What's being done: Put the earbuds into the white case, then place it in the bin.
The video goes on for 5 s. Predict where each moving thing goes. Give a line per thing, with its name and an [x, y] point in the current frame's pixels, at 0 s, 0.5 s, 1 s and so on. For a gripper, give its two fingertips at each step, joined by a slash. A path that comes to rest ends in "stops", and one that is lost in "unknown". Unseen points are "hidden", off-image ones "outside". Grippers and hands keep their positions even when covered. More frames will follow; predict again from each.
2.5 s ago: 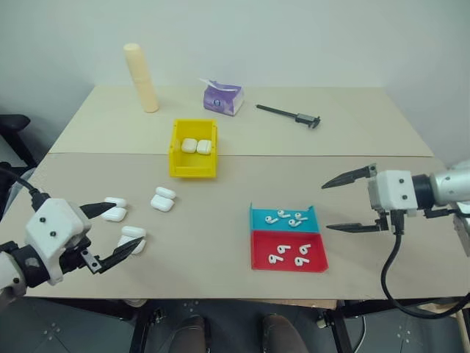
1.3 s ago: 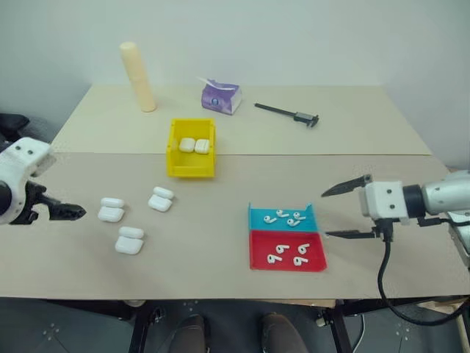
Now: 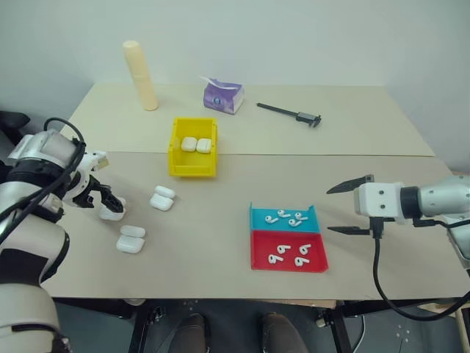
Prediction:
white earbud charging case: [113, 210] [112, 209] [112, 209] [120, 185] [129, 161] [204, 180] [215, 210] stops
left gripper: [117, 201]/[123, 211] [118, 200]/[128, 213] [117, 199]/[132, 215] [125, 181]/[138, 195] [132, 163]/[145, 175] [197, 171]/[222, 197] [211, 198]/[230, 226] stops
right gripper: [326, 193]/[328, 228] [328, 194]/[328, 229] [330, 194]/[330, 229] [332, 186]/[333, 224] [335, 179]/[336, 218] [319, 212]/[333, 253] [307, 232]/[316, 260] [303, 241]/[309, 265] [300, 249]/[303, 268] [299, 252]/[302, 267] [298, 257]/[300, 265]

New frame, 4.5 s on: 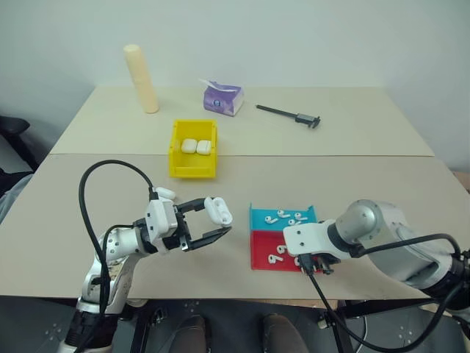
white earbud charging case: [218, 212] [217, 211] [222, 206] [226, 200] [230, 196] [232, 202] [233, 203] [234, 204] [235, 206] [215, 235] [213, 244]
white earbud: [300, 261] [300, 261] [288, 217] [276, 174] [262, 150] [240, 176] [239, 184] [238, 192] [239, 197] [218, 227] [216, 236]
left gripper: [214, 200]/[232, 227] [214, 200]/[231, 227] [219, 193]/[236, 224] [225, 187]/[241, 222] [230, 182]/[246, 221] [232, 185]/[245, 227] [233, 186]/[246, 228] [235, 188]/[247, 229] [235, 191]/[246, 231] [217, 221]/[222, 254] [215, 230]/[220, 262]
right gripper: [299, 252]/[302, 267] [298, 257]/[300, 265] [285, 212]/[285, 223] [272, 168]/[271, 181] [257, 143]/[256, 159] [235, 167]/[234, 184] [234, 173]/[234, 192] [233, 179]/[233, 199] [239, 187]/[241, 211] [278, 193]/[282, 211] [293, 201]/[298, 215]

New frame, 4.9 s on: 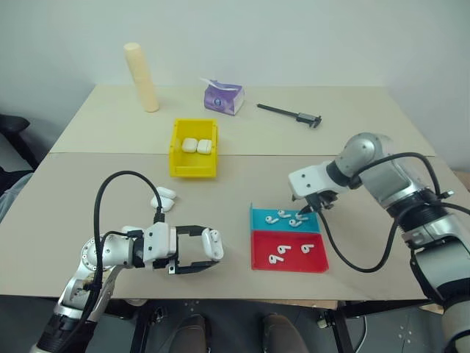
white earbud charging case: [212, 244] [215, 243] [214, 245] [214, 245] [214, 246] [215, 244] [218, 235] [222, 225] [243, 198] [254, 186] [253, 187]
white earbud: [215, 236] [218, 235] [217, 237] [217, 237] [217, 238] [217, 236] [222, 227] [226, 217] [247, 189] [259, 177] [258, 178]
white earbud: [300, 217] [300, 217] [300, 217] [300, 217] [300, 217] [300, 214] [298, 198] [296, 182] [287, 167] [275, 171] [268, 182]
left gripper: [214, 230]/[220, 262] [217, 229]/[222, 260] [217, 230]/[222, 261] [216, 230]/[221, 261] [216, 231]/[221, 262] [217, 229]/[222, 260] [220, 220]/[227, 252] [223, 210]/[231, 244] [244, 183]/[254, 221] [254, 171]/[265, 211] [253, 172]/[265, 212]
right gripper: [292, 200]/[297, 215] [297, 206]/[300, 218] [297, 210]/[300, 220] [296, 212]/[299, 220] [297, 213]/[298, 220] [296, 210]/[298, 217] [294, 194]/[295, 202] [292, 178]/[291, 188] [286, 159]/[285, 169] [275, 162]/[272, 171] [268, 173]/[265, 184]

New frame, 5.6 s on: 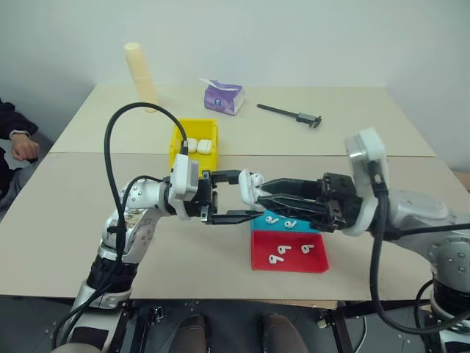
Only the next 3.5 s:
white earbud charging case: [252, 189] [258, 193] [264, 195] [271, 196] [257, 159] [239, 114] [198, 117] [204, 150]
left gripper: [252, 174]/[264, 213] [258, 178]/[268, 216] [264, 181]/[272, 217] [270, 185]/[276, 218] [254, 148]/[263, 177] [235, 106]/[248, 130] [190, 113]/[205, 123] [183, 111]/[212, 122]
right gripper: [261, 187]/[257, 199] [265, 188]/[262, 198] [264, 188]/[263, 195] [264, 188]/[263, 191] [274, 180]/[273, 183] [287, 174]/[286, 177] [287, 182]/[286, 185] [287, 187]/[286, 190]

